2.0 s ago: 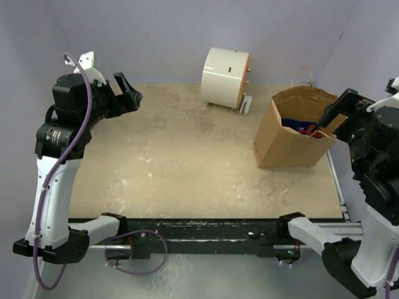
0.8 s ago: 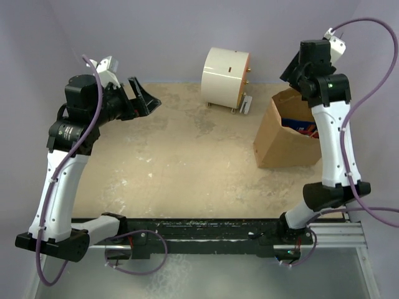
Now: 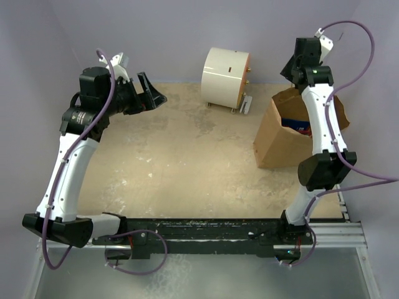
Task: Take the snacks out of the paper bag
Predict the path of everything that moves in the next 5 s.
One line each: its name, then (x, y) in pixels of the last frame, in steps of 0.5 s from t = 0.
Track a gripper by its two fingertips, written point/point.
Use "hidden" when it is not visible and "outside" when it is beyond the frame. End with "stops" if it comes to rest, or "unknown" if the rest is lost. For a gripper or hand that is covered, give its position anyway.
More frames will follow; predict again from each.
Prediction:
brown paper bag: (297, 128) (294, 129) (281, 131) (248, 129) (223, 128) (223, 128) (223, 128) (220, 128) (205, 128) (184, 128) (154, 133)
green chips bag: hidden hidden hidden hidden (237, 122) (237, 121) (237, 121) (234, 121) (223, 120) (204, 121) (170, 133)
dark blue snack bag: (298, 126) (292, 124) (267, 116) (228, 121) (201, 126) (201, 126) (201, 126) (199, 126) (191, 126) (174, 124) (133, 118)
small colourful snack packets: (310, 134) (304, 131) (283, 122) (245, 124) (219, 128) (219, 128) (219, 128) (217, 128) (208, 127) (191, 126) (153, 131)
robot's left gripper: (147, 103)/(166, 98) (147, 101)/(166, 96) (146, 105)/(164, 98) (142, 118)/(159, 108) (159, 115)/(172, 104) (176, 122)/(185, 110) (185, 113)/(186, 112) (185, 108)/(186, 107) (187, 107)/(187, 107) (146, 85)/(146, 85) (146, 87)/(146, 87)
robot's right gripper: (289, 73)/(298, 78) (282, 77)/(282, 77) (240, 96)/(240, 96) (183, 119)/(183, 119) (191, 119)/(213, 115) (243, 100)/(270, 101) (255, 93)/(276, 97) (256, 94)/(257, 94) (252, 95)/(252, 95) (214, 99)/(214, 99) (190, 132)/(190, 132)

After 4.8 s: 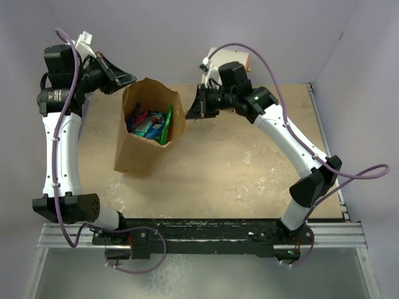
brown paper bag: (148, 128) (162, 141) (167, 147) (176, 157) (175, 156) (175, 156) (172, 155) (168, 150) (166, 142) (170, 142) (170, 142)
green chips bag: (166, 127) (176, 142) (182, 151) (197, 156) (196, 156) (196, 156) (192, 158) (187, 154) (186, 141) (185, 133) (198, 108)
dark blue snack bag: (133, 118) hidden hidden hidden hidden hidden hidden hidden hidden (152, 147) (153, 143)
small colourful snack packets: (148, 126) (161, 140) (169, 152) hidden hidden hidden hidden (176, 148) (162, 146) (165, 149) (171, 147)
robot's left gripper: (136, 77)/(136, 77) (177, 109)/(177, 109) (195, 131)/(195, 131) (206, 131)/(206, 131) (204, 130)/(204, 130) (204, 132)/(204, 132) (200, 133)/(200, 133) (185, 131)/(185, 131) (173, 125)/(173, 125) (172, 120)/(172, 120) (168, 114)/(168, 114)
robot's right gripper: (187, 116)/(187, 116) (208, 158)/(208, 158) (220, 162)/(239, 161) (222, 146)/(233, 149) (205, 151)/(211, 155) (195, 158)/(202, 162) (187, 158)/(192, 162) (183, 151)/(183, 151) (183, 136)/(183, 136) (183, 115)/(183, 115) (194, 76)/(194, 76)

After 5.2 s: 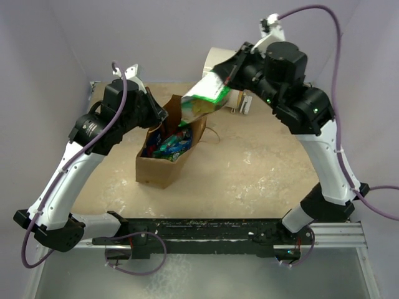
brown paper bag: (170, 142) (171, 140) (172, 140) (173, 140) (173, 140) (172, 141) (155, 132) (159, 128) (196, 141) (191, 141) (192, 142)
green chips bag: (205, 97) (277, 104) (281, 110) (286, 128) (290, 150) (293, 159) stops
small colourful snack packets: (173, 146) (175, 145) (175, 145) (175, 145) (175, 145) (176, 145) (155, 122) hidden (194, 138) (191, 141) (191, 141)
robot's left gripper: (167, 113)/(167, 113) (161, 107)/(161, 107) (162, 105)/(162, 105) (162, 103)/(162, 103) (161, 102)/(161, 102) (149, 98)/(149, 98) (126, 86)/(126, 86) (162, 96)/(162, 96) (168, 108)/(168, 108) (166, 109)/(166, 109) (163, 108)/(163, 108)
robot's right gripper: (218, 65)/(218, 65) (280, 81)/(280, 81) (286, 95)/(286, 95) (302, 115)/(302, 115) (301, 156)/(308, 172) (288, 137)/(303, 151) (214, 141)/(229, 145) (211, 142)/(227, 146) (238, 121)/(255, 127) (246, 113)/(266, 118) (237, 118)/(240, 120)

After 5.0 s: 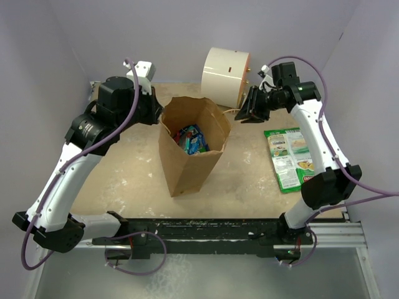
brown paper bag: (192, 142) (173, 139) (145, 144) (155, 156) (151, 160) (151, 163) (151, 163) (152, 162) (150, 157) (145, 156) (143, 162)
dark blue snack bag: hidden (151, 126) (127, 120) hidden hidden hidden hidden hidden hidden hidden hidden
small colourful snack packets: (191, 141) (177, 135) (143, 135) hidden (161, 157) (164, 158) (162, 156) hidden hidden hidden (153, 161)
robot's left gripper: (163, 108)/(163, 108) (134, 95)/(134, 95) (148, 99)/(148, 99) (177, 131)/(177, 131) (162, 136)/(162, 136) (169, 132)/(169, 132) (170, 135)/(170, 135) (170, 137)/(170, 137) (171, 137)/(171, 137) (163, 137)/(163, 137) (151, 138)/(151, 138)
robot's right gripper: (237, 118)/(241, 120) (199, 123)/(199, 123) (182, 152)/(182, 152) (198, 186)/(200, 186) (190, 169)/(202, 167) (169, 166)/(179, 169) (156, 157)/(164, 160) (146, 146)/(154, 150) (145, 129)/(153, 136) (142, 133)/(143, 133) (164, 138)/(164, 138)

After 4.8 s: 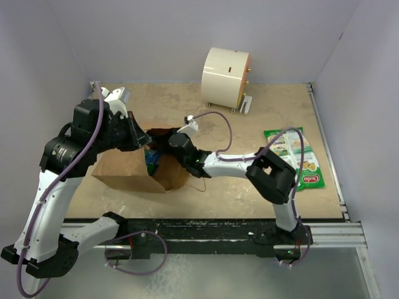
brown paper bag: (142, 161) (146, 162) (140, 162) (132, 170) (138, 165) (145, 169) (150, 173) stops
dark blue snack bag: hidden hidden hidden hidden (161, 149) (172, 161) (175, 172) (177, 173) (177, 173) (184, 172) (209, 165)
robot's left gripper: (152, 139)/(152, 139) (153, 138)/(153, 138) (162, 135)/(162, 135) (155, 142)/(155, 142) (156, 121)/(156, 121) (166, 136)/(166, 136) (162, 139)/(162, 139) (161, 136)/(161, 136) (162, 136)/(162, 136) (158, 140)/(158, 140) (158, 140)/(158, 140)
robot's right gripper: (157, 137)/(157, 137) (156, 142)/(159, 143) (129, 141)/(140, 147) (132, 145)/(132, 145) (165, 132)/(165, 132) (181, 138)/(181, 138) (181, 152)/(183, 152) (179, 166)/(187, 167) (177, 181)/(180, 181) (183, 178)/(183, 178) (211, 163)/(211, 163)

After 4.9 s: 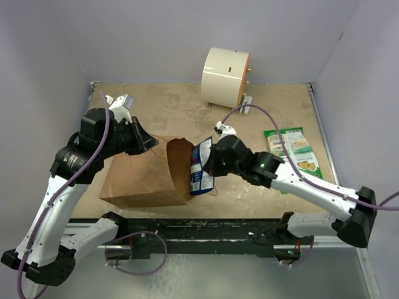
brown paper bag: (150, 173) (152, 172) (153, 172) (153, 172) (153, 172) (153, 172) (153, 172) (153, 172) (150, 172) (166, 158) (172, 159)
dark blue snack bag: (203, 166) (244, 153) (276, 148) (288, 156) (291, 167) (296, 172) stops
robot's left gripper: (158, 141)/(158, 141) (162, 143)/(162, 143) (164, 142)/(164, 142) (164, 141)/(164, 141) (163, 141)/(163, 141) (160, 140)/(160, 140) (159, 140)/(159, 140) (159, 141)/(159, 141) (158, 132)/(158, 132) (175, 101)/(175, 101) (202, 109)/(202, 109)
robot's right gripper: (204, 167)/(204, 167) (251, 142)/(251, 142) (295, 139)/(295, 139) (303, 152)/(303, 152) (299, 169)/(299, 171) (298, 175)/(304, 191) (257, 135)/(272, 141) (192, 162)/(202, 160) (195, 158)/(195, 158) (197, 143)/(197, 143) (215, 157)/(215, 157)

